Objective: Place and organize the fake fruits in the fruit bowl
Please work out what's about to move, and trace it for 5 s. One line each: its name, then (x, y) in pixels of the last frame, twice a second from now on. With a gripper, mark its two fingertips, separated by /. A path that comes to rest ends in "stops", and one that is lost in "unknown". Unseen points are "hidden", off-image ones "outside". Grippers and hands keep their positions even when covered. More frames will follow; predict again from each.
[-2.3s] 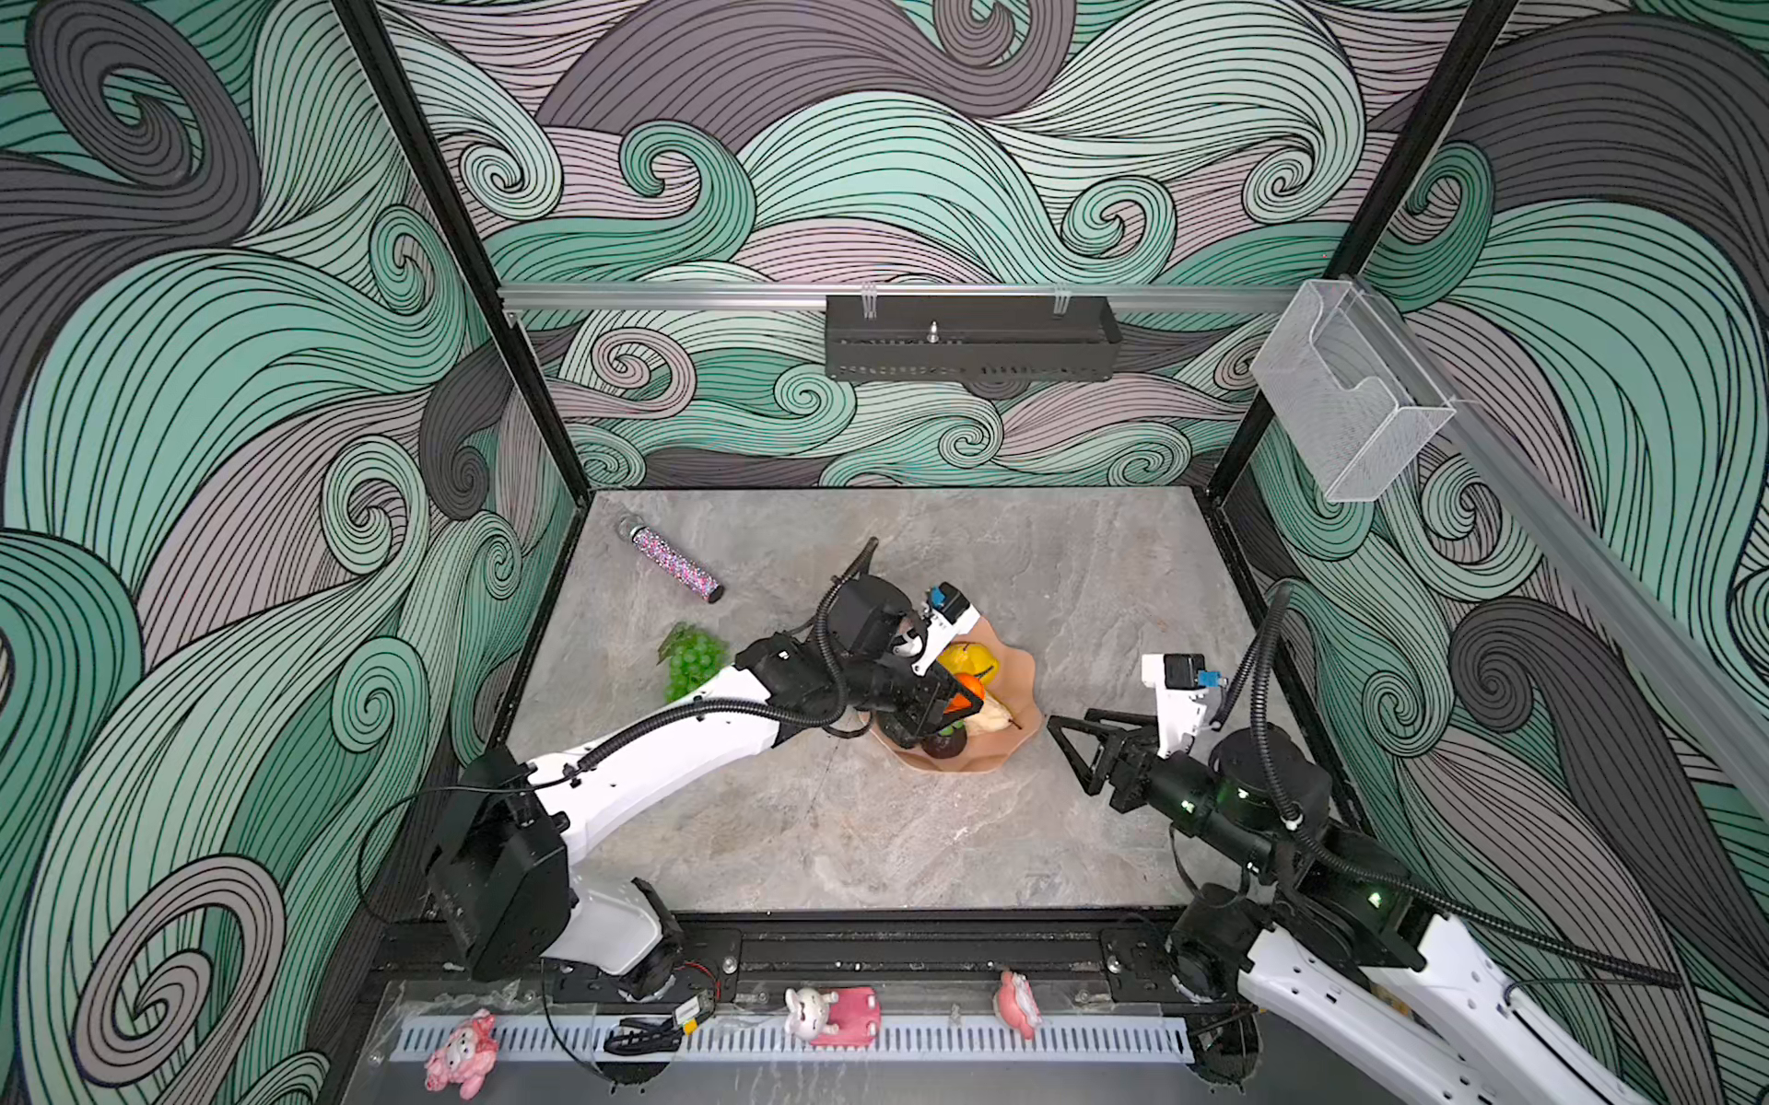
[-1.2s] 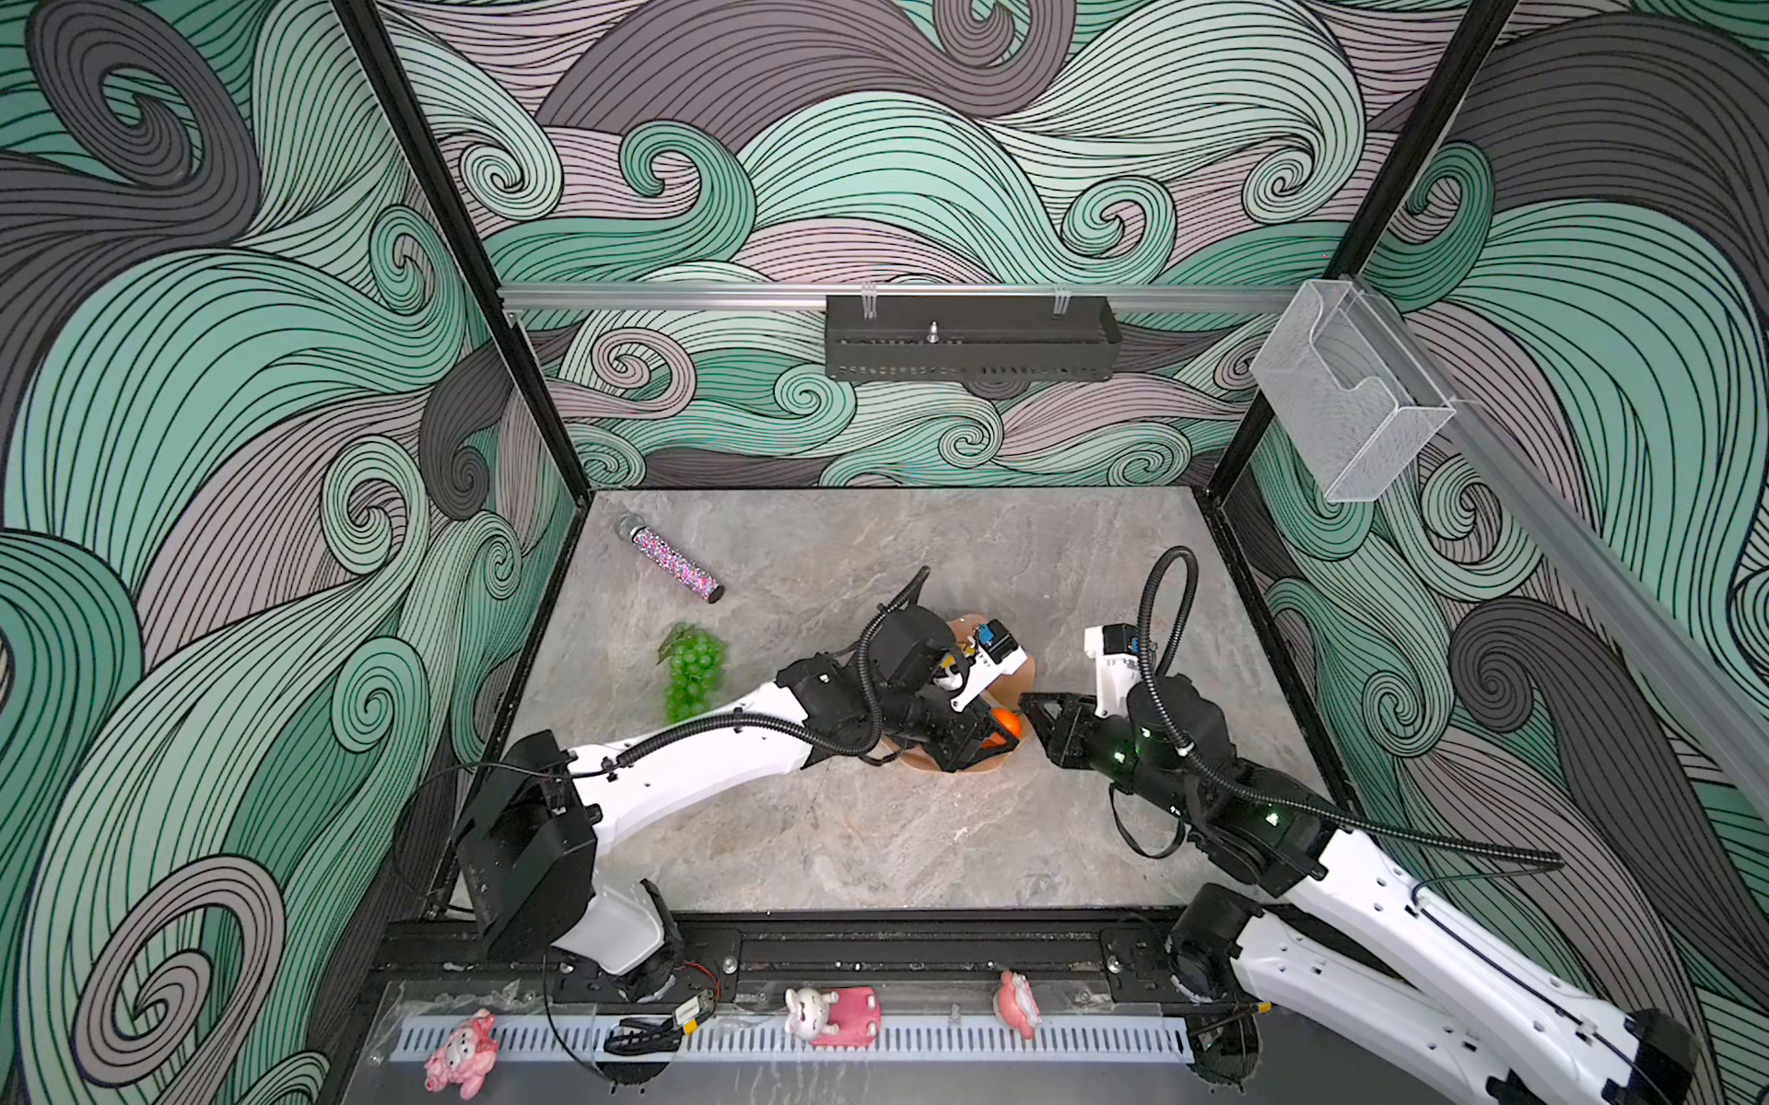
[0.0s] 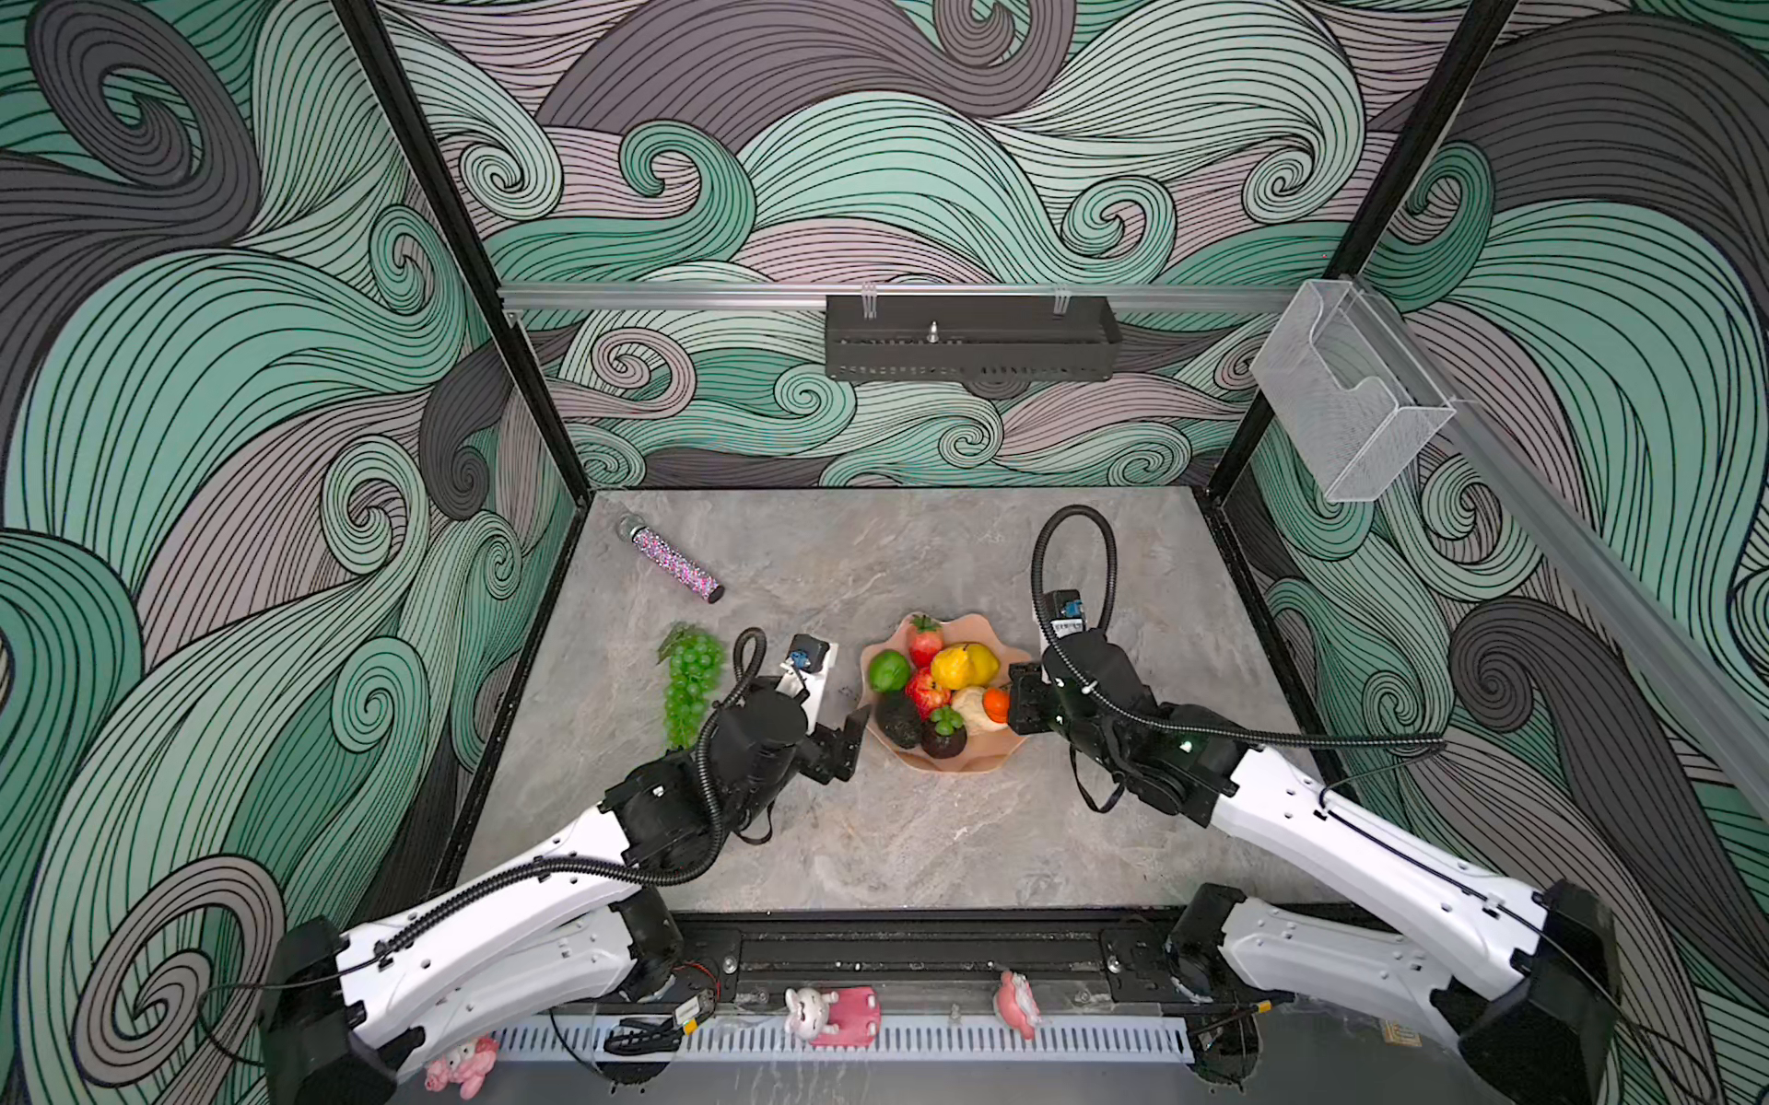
small orange fruit: (998, 702) (963, 691) hidden hidden hidden hidden (920, 696) stops
robot's left gripper: (806, 680)/(868, 708) (747, 694)/(815, 709) (730, 703)/(798, 716) (727, 700)/(796, 712) (728, 700)/(796, 712) (726, 702)/(795, 713) (716, 653)/(783, 643) (639, 652)/(687, 625) (645, 647)/(682, 627) (654, 652)/(687, 638) (653, 658)/(689, 641)
robot's right gripper: (1012, 669)/(1015, 669) (982, 651)/(984, 650) (948, 653)/(951, 652) (933, 660)/(944, 658) (909, 673)/(929, 668) (903, 665)/(951, 652) (1000, 731)/(1052, 708) (1040, 779)/(1089, 755) stops

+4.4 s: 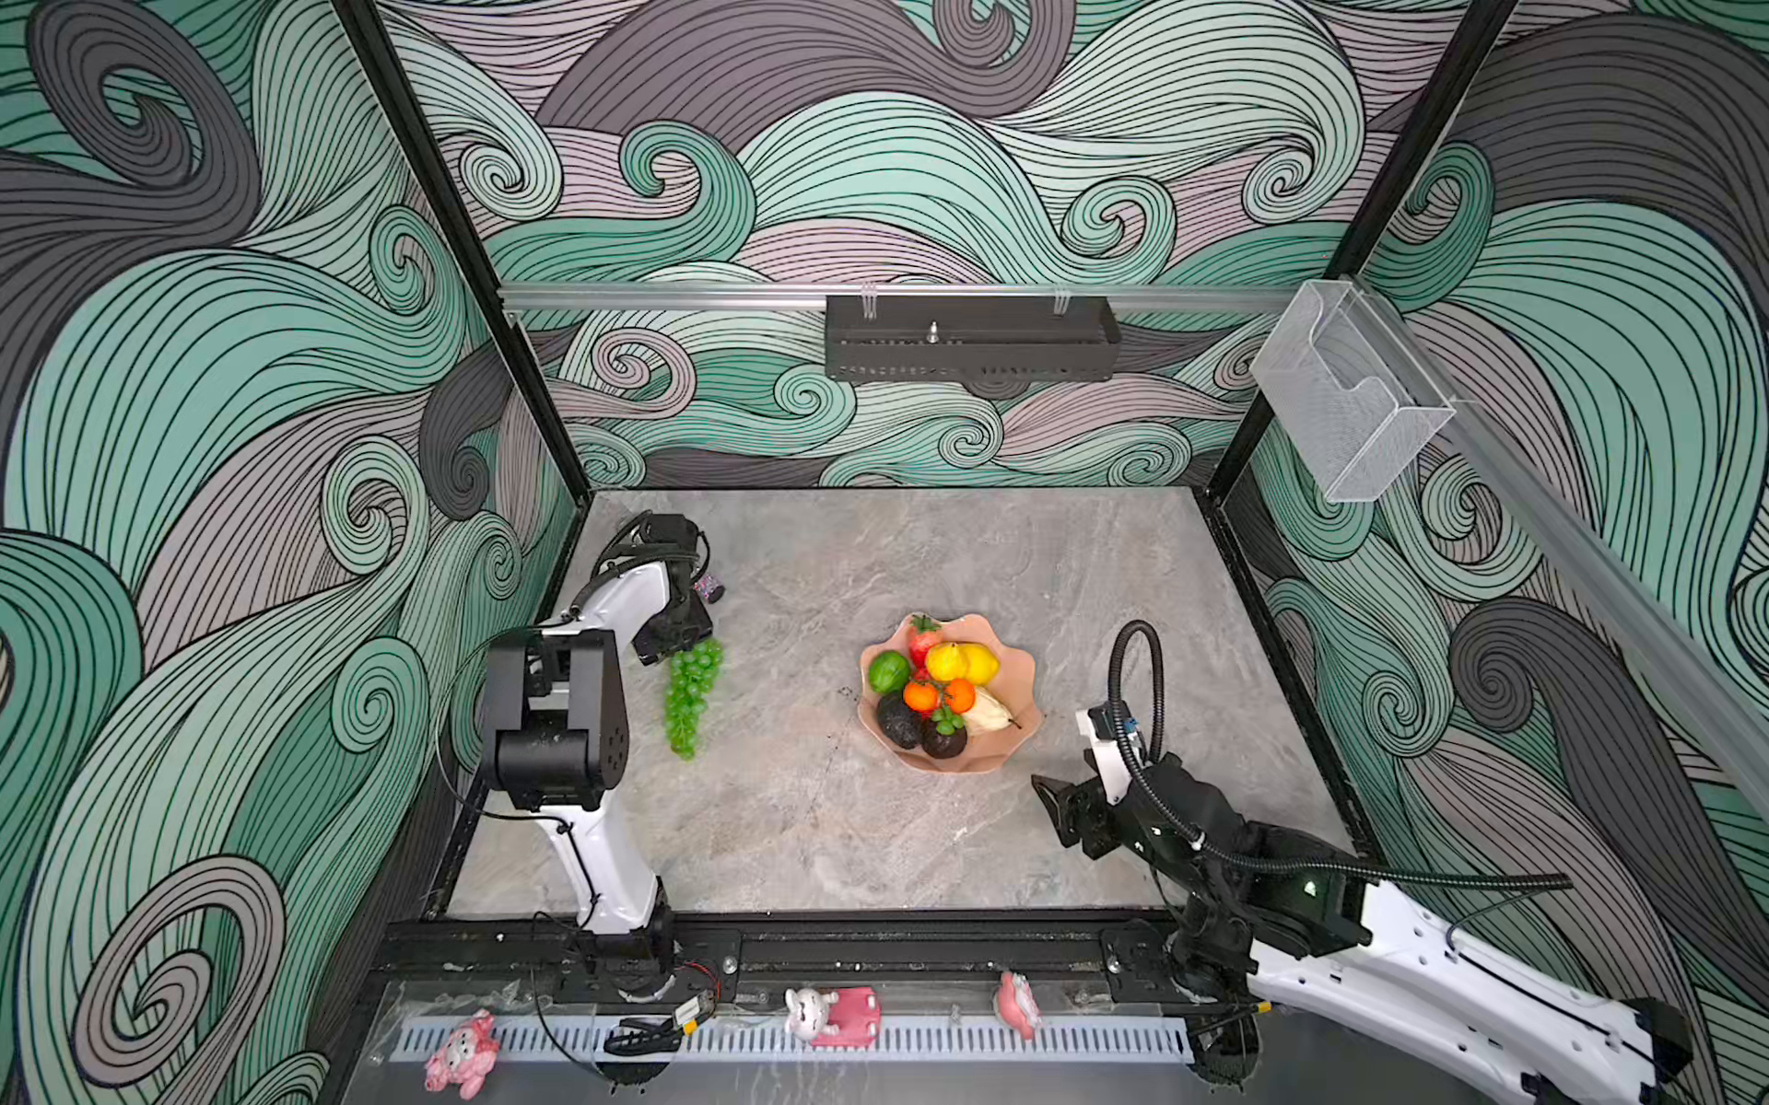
green grape bunch: (688, 685) (690, 685) (691, 684) (691, 683) (692, 680) (715, 650) (804, 613) (861, 619) (965, 677) (975, 694) (985, 711)
robot's left gripper: (655, 656)/(690, 641) (649, 659)/(688, 641) (677, 647)/(694, 638) (690, 637)/(692, 636) (689, 626)/(691, 625) (724, 606)/(726, 605) (793, 583)/(795, 582) (880, 583)/(883, 583) (993, 630)/(995, 631) (1020, 678)/(1022, 679) (1010, 674)/(1013, 676)
robot's right gripper: (1034, 780)/(1084, 756) (1031, 781)/(1081, 756) (1030, 781)/(1080, 756) (1029, 781)/(1080, 756) (1029, 781)/(1080, 756) (1030, 780)/(1080, 756) (1046, 762)/(1105, 743) (1065, 745)/(1130, 731) stops

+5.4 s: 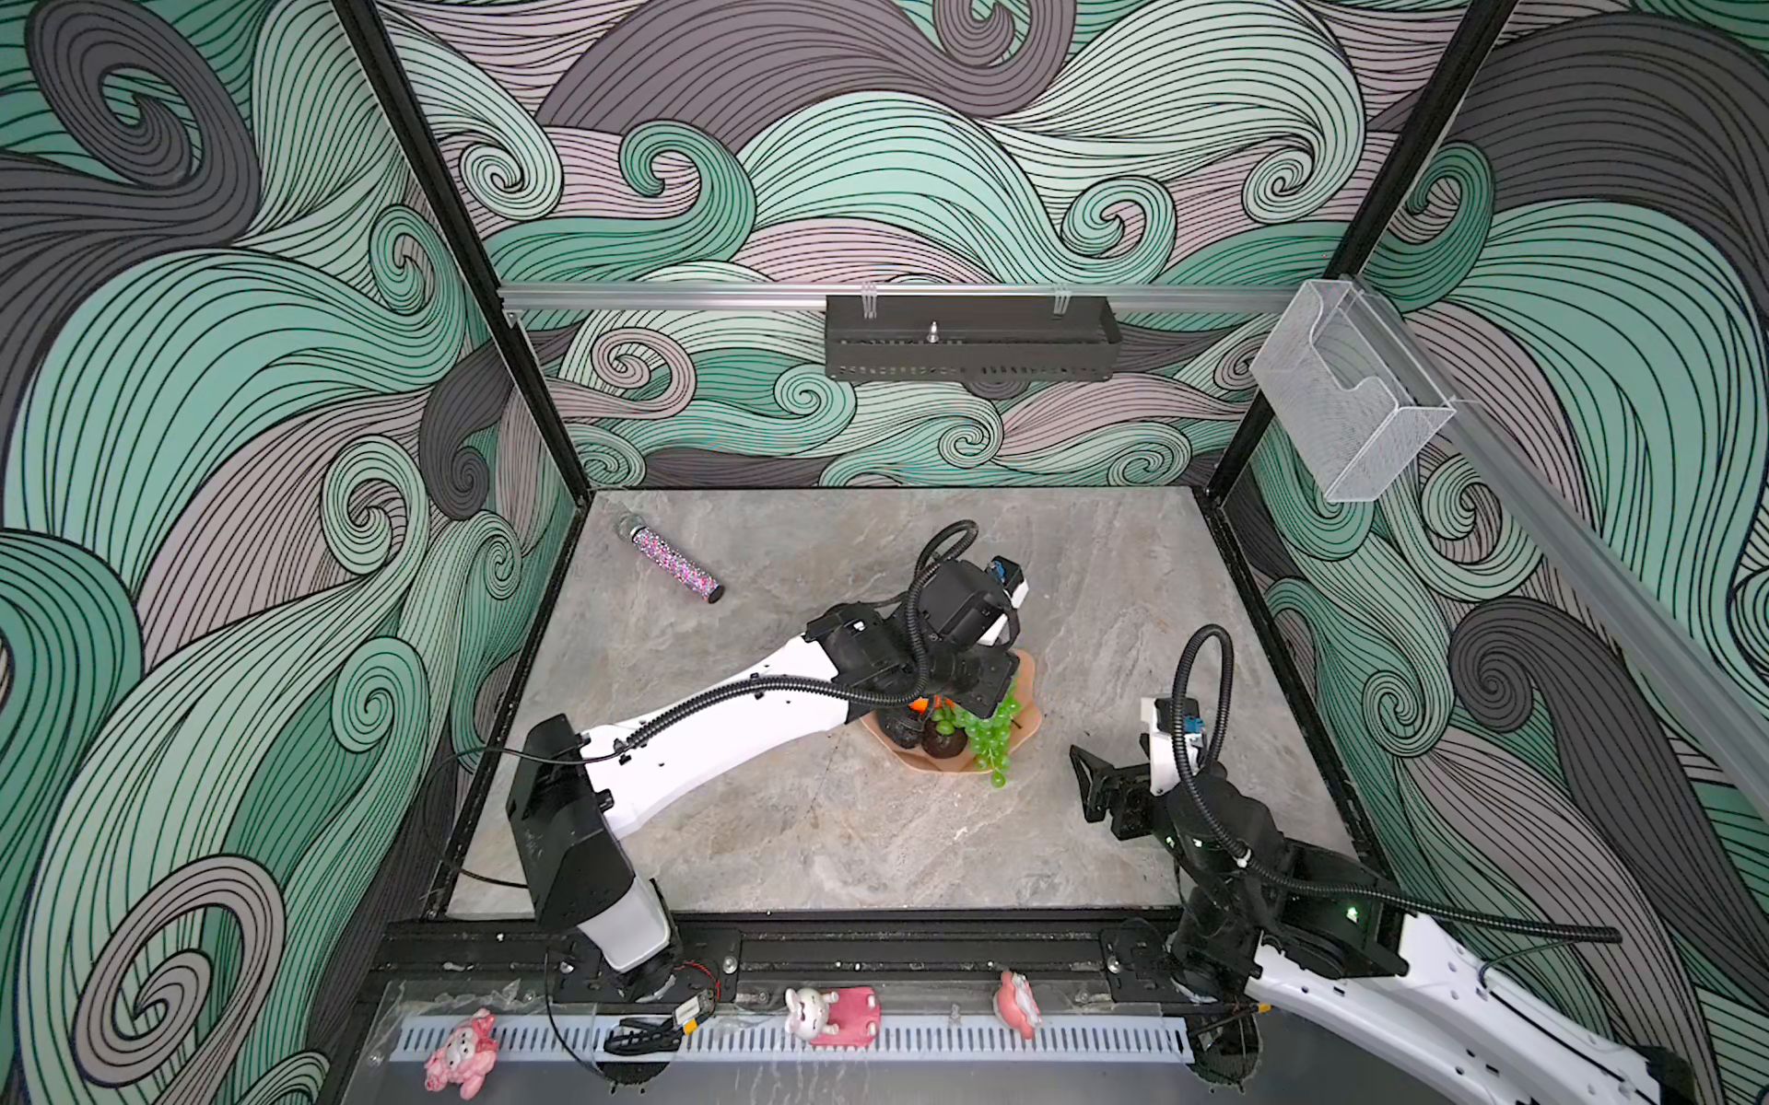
green grape bunch: (990, 721) (987, 721) (990, 721) (1001, 719) (1008, 714) (1013, 709) stops
robot's left gripper: (999, 671)/(1001, 672) (1006, 687)/(1008, 688) (1044, 675)/(1046, 676) (1047, 663)/(1050, 664) (1023, 656)/(1025, 656) (1004, 642)/(1007, 643) (1007, 645)/(1010, 646) (1003, 645)/(1017, 647) (971, 622)/(1000, 628) (724, 625)/(778, 616) (717, 631)/(769, 617)
robot's right gripper: (1073, 750)/(1140, 739) (1073, 751)/(1141, 740) (1073, 752)/(1141, 741) (1074, 752)/(1141, 741) (1074, 752)/(1141, 741) (1073, 753)/(1141, 741) (1074, 753)/(1141, 741) (1061, 759)/(1132, 748) (1064, 733)/(1133, 732) (1043, 720)/(1107, 720) (1002, 753)/(1058, 748)

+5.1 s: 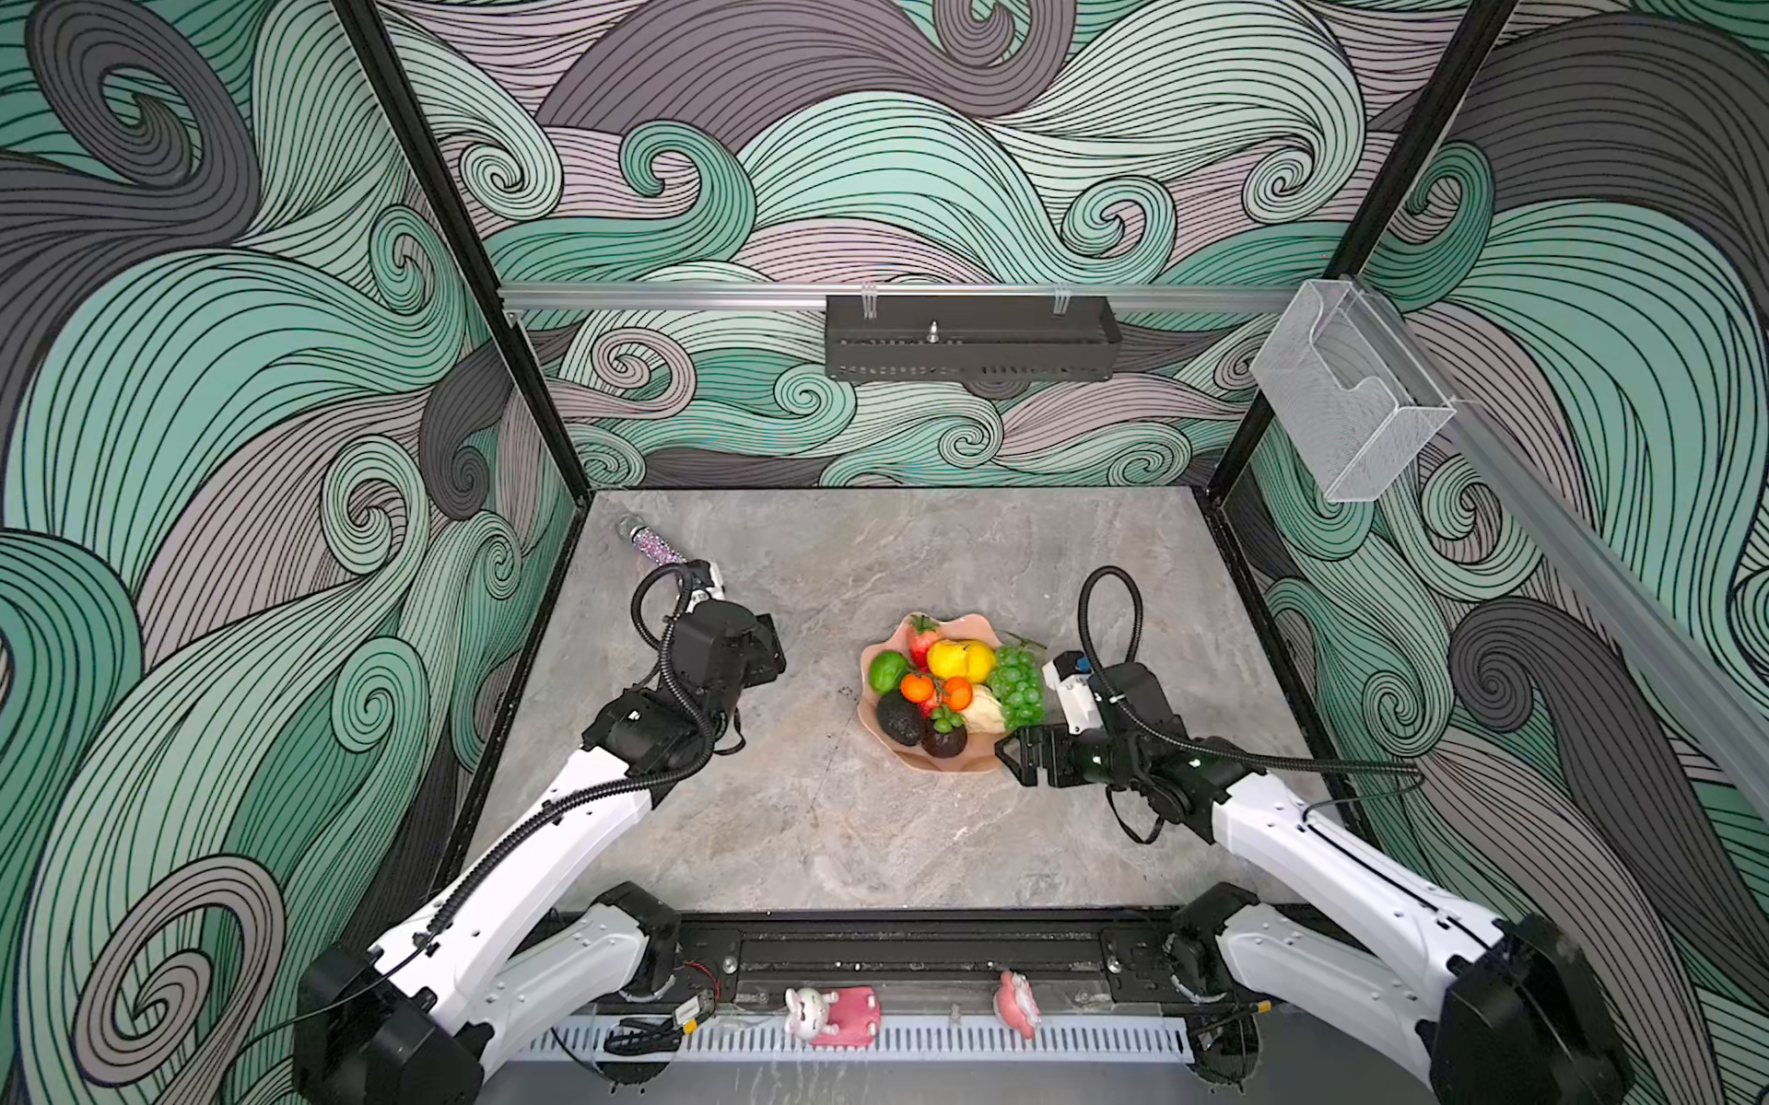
robot's right gripper: (997, 749)/(1053, 743) (981, 746)/(1034, 738) (978, 751)/(1023, 744) (976, 754)/(1024, 752) (972, 767)/(1016, 765) (972, 767)/(1010, 765) (988, 790)/(1019, 785) (993, 779)/(1009, 775) (992, 768)/(1004, 766) (990, 754)/(1000, 752) (973, 736)/(983, 735)

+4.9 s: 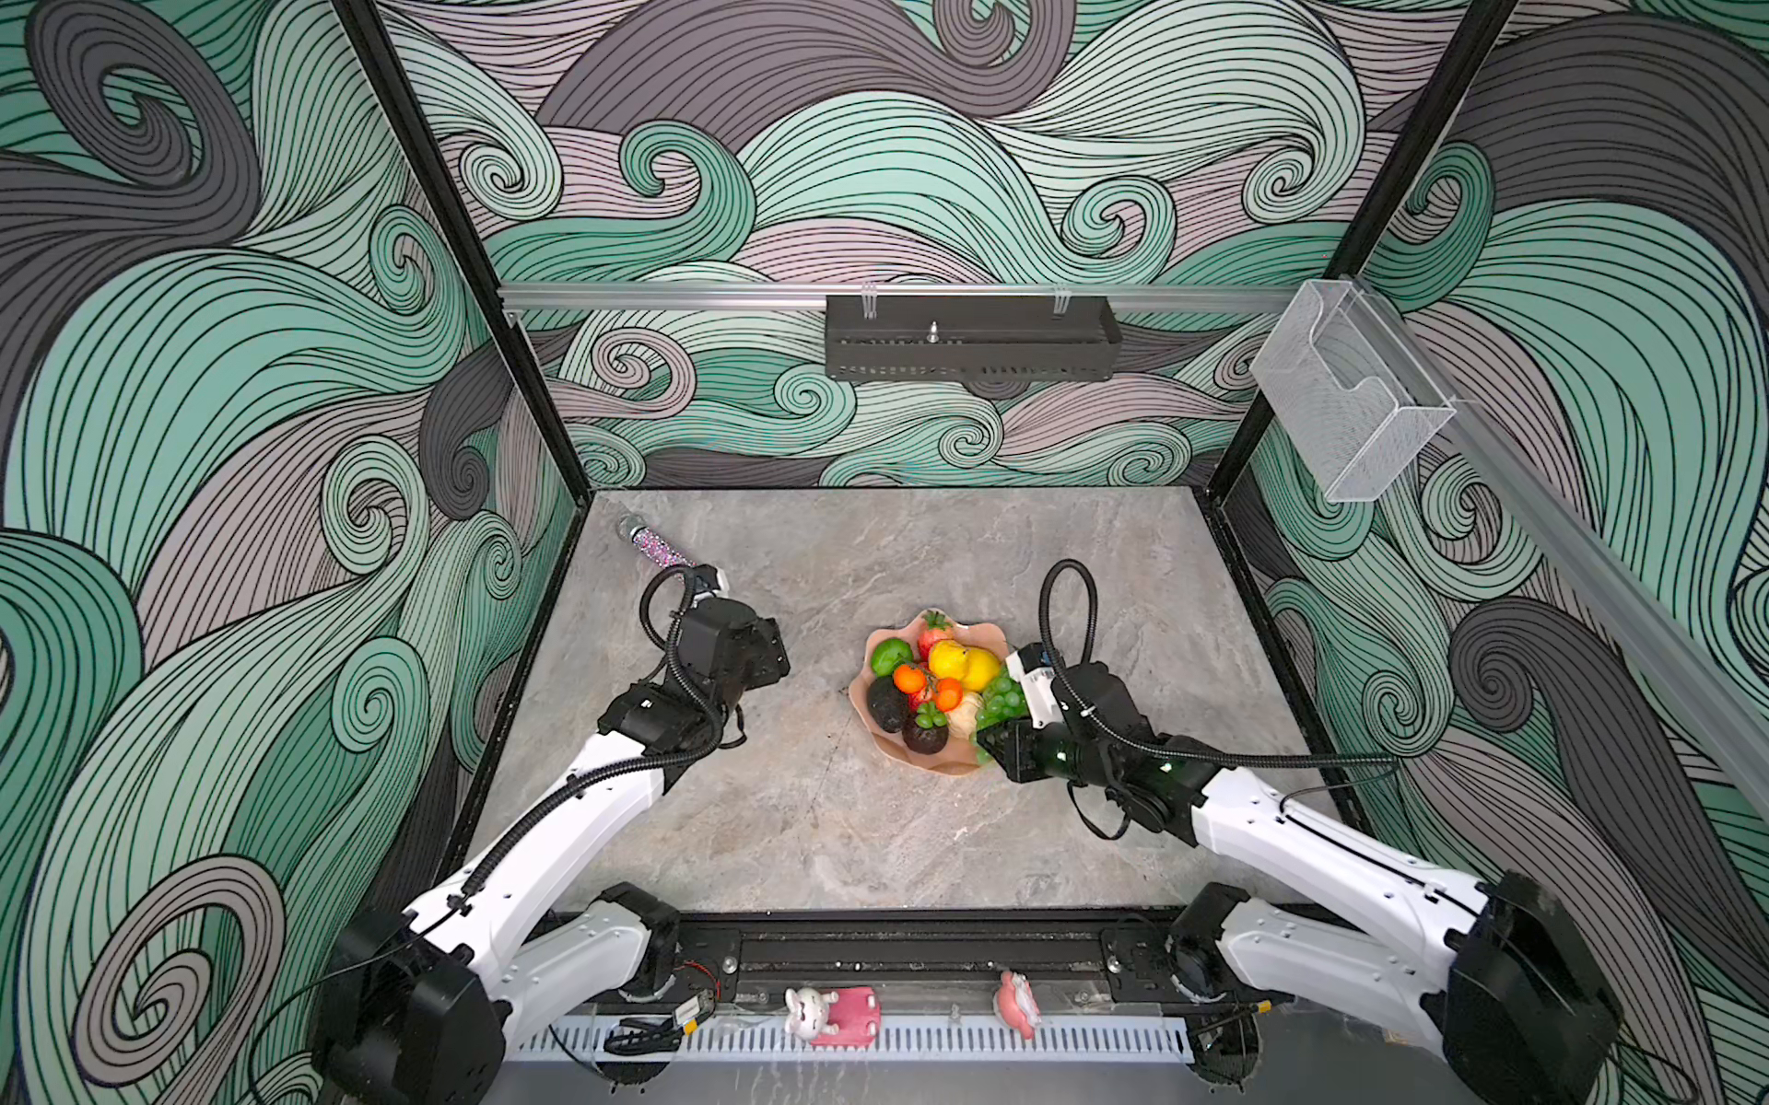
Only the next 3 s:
robot's left gripper: (725, 642)/(776, 628) (725, 642)/(776, 628) (703, 652)/(755, 636) (596, 677)/(661, 648) (617, 652)/(680, 636) (633, 651)/(698, 638) (635, 650)/(699, 638)
robot's right gripper: (978, 737)/(988, 735) (972, 741)/(991, 739) (1001, 750)/(1044, 744) (1095, 667)/(1170, 680) (1102, 657)/(1174, 660) (1100, 639)/(1168, 641) (1108, 632)/(1176, 638)

